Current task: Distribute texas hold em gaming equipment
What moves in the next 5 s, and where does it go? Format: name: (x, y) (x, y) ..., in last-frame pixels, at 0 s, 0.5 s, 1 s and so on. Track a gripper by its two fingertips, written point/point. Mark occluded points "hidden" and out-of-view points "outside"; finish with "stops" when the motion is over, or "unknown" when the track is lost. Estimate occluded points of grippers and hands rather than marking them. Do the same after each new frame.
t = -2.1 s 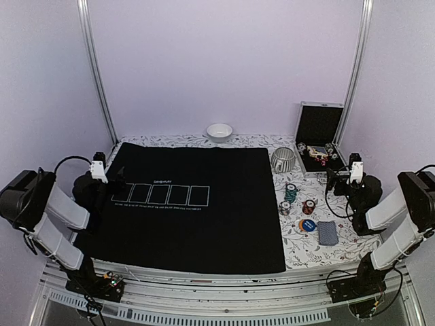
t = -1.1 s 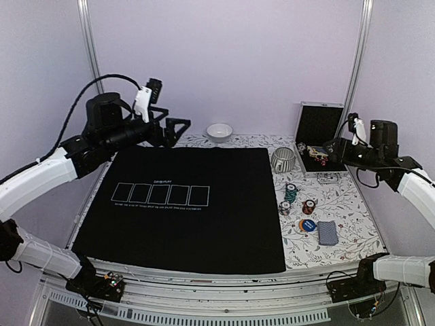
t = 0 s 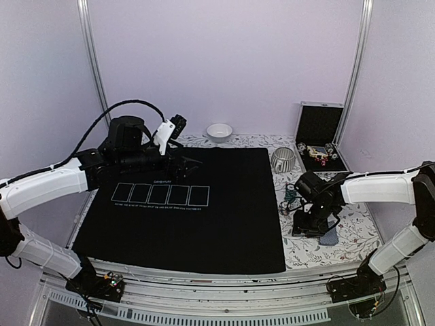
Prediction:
clear dealer button: hidden hidden hidden hidden (299, 230) (281, 233) (269, 238) (234, 215) (222, 199) hidden hidden
orange big blind button: hidden hidden hidden (302, 224) (302, 227) (285, 231) (269, 229) stops
robot's left gripper: (183, 148)/(202, 166) (182, 147)/(201, 166) (182, 150)/(200, 170) (182, 150)/(200, 169) (182, 150)/(200, 169) (191, 167)/(208, 182) (215, 203)/(230, 212) (209, 194)/(223, 201) (207, 189)/(216, 196) (212, 194)/(215, 197) (208, 192)/(209, 192)
robot's right gripper: (293, 234)/(307, 236) (294, 232)/(313, 232) (289, 227)/(308, 227) (290, 225)/(307, 225) (293, 233)/(310, 232) (274, 231)/(289, 235) (259, 235)/(272, 241) (229, 219)/(243, 213) (216, 202)/(230, 185) (211, 207)/(223, 189) (209, 208)/(230, 180)

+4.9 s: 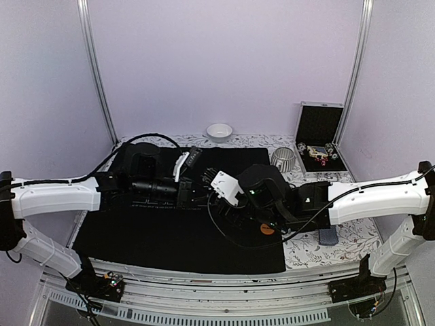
clear dealer button: hidden (209, 169) (221, 189) (224, 200) (224, 200) (224, 200) (224, 200) (224, 200) (224, 200) (224, 200) hidden
blue small blind button: hidden (283, 224) (283, 224) (283, 224) (283, 224) hidden hidden hidden hidden (242, 215) (230, 198)
robot's left gripper: (213, 195)/(214, 196) (205, 169)/(206, 169) (223, 194)/(224, 193) (213, 192)/(228, 193) (206, 171)/(222, 175) (199, 181)/(216, 185) (199, 181)/(216, 185) (199, 182)/(215, 187) (199, 182)/(216, 186) (220, 192)/(226, 193) (222, 200)/(227, 200)
robot's right gripper: (211, 207)/(224, 187) (232, 179)/(258, 162) (251, 201)/(277, 192) (271, 219)/(296, 215) (272, 222)/(293, 221) (277, 226)/(296, 225) (276, 224)/(293, 223) (281, 224)/(294, 224) (283, 229)/(296, 227) (235, 219)/(247, 209) (223, 205)/(234, 193)

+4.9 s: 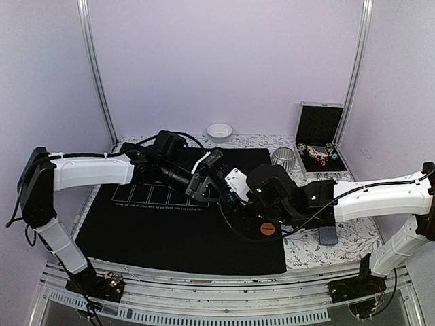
blue small blind button: (231, 198) (225, 198) (197, 167) (184, 166) (177, 172) stops
orange big blind button: (268, 229) (268, 229) (268, 229) (268, 229) (268, 229) (268, 229) (268, 229) (269, 229) (269, 230) hidden (186, 242)
robot's left gripper: (222, 200)/(227, 200) (226, 202)/(227, 202) (200, 171)/(200, 171) (176, 167)/(178, 166) (159, 165)/(172, 159) (156, 150)/(175, 148) (151, 166)/(170, 165) (149, 164)/(169, 164) (149, 164)/(169, 164) (145, 161)/(166, 161) (143, 160)/(164, 161)
robot's right gripper: (223, 205)/(234, 193) (222, 207)/(232, 194) (222, 201)/(245, 180) (233, 194)/(259, 177) (244, 205)/(268, 196) (257, 224)/(280, 218) (259, 232)/(278, 226) (262, 230)/(275, 227) (233, 223)/(246, 218) (178, 242)/(188, 235) (175, 249)/(196, 233)

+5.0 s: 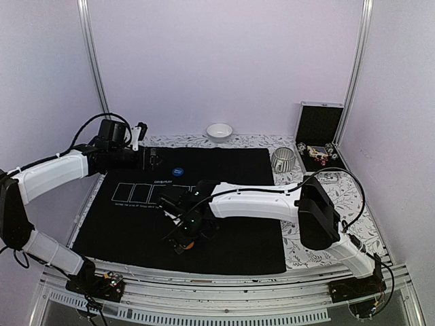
green poker chip stack: hidden (291, 189) (291, 189) (291, 189) (291, 189) (291, 189) (288, 185) (264, 179) (248, 205) (239, 219) (239, 219)
robot's right gripper: (175, 249)/(196, 233) (204, 184)/(231, 174) (280, 179)/(305, 177) (281, 190)/(300, 187) (283, 190)/(298, 188) (286, 192)/(295, 190) (288, 187)/(298, 185) (243, 183)/(253, 179) (232, 221)/(240, 215) (234, 221)/(243, 216) (232, 222)/(247, 212)

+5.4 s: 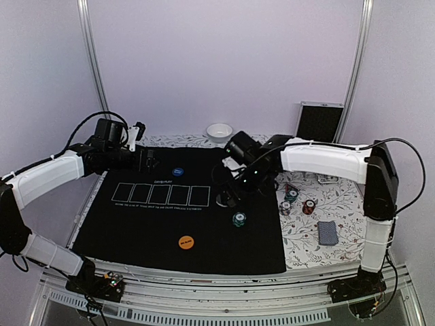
green poker chip stack: (292, 194) (292, 194) (292, 194) (292, 193) (276, 184) (247, 171) hidden (204, 248) stops
robot's right gripper: (225, 200)/(248, 189) (279, 182)/(303, 180) (282, 195)/(299, 192) (286, 196)/(296, 194) (287, 183)/(296, 182) (202, 193)/(211, 188) (199, 250)/(207, 242) (199, 252)/(210, 241) (191, 246)/(209, 228) (270, 157)/(294, 155) (279, 191)/(299, 188)

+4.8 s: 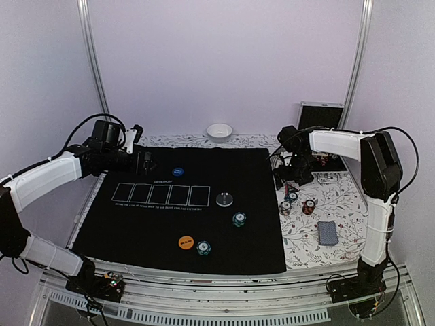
green poker chip stack: (292, 197) (292, 197) (292, 197) (288, 188) (279, 172) hidden hidden hidden hidden hidden hidden
robot's left gripper: (137, 163)/(158, 165) (137, 163)/(159, 165) (137, 163)/(159, 165) (137, 163)/(159, 165) (145, 162)/(164, 163) (185, 178)/(196, 175) (196, 184)/(203, 180) (201, 185)/(205, 183) (204, 184)/(204, 184) (182, 169)/(184, 169) (144, 169)/(145, 171)
robot's right gripper: (278, 188)/(300, 185) (282, 197)/(298, 195) (286, 198)/(295, 197) (287, 192)/(296, 190) (260, 170)/(270, 167) (203, 187)/(212, 179) (199, 191)/(207, 183) (200, 190)/(209, 182) (201, 190)/(210, 182) (203, 184)/(226, 164) (228, 164)/(255, 148)

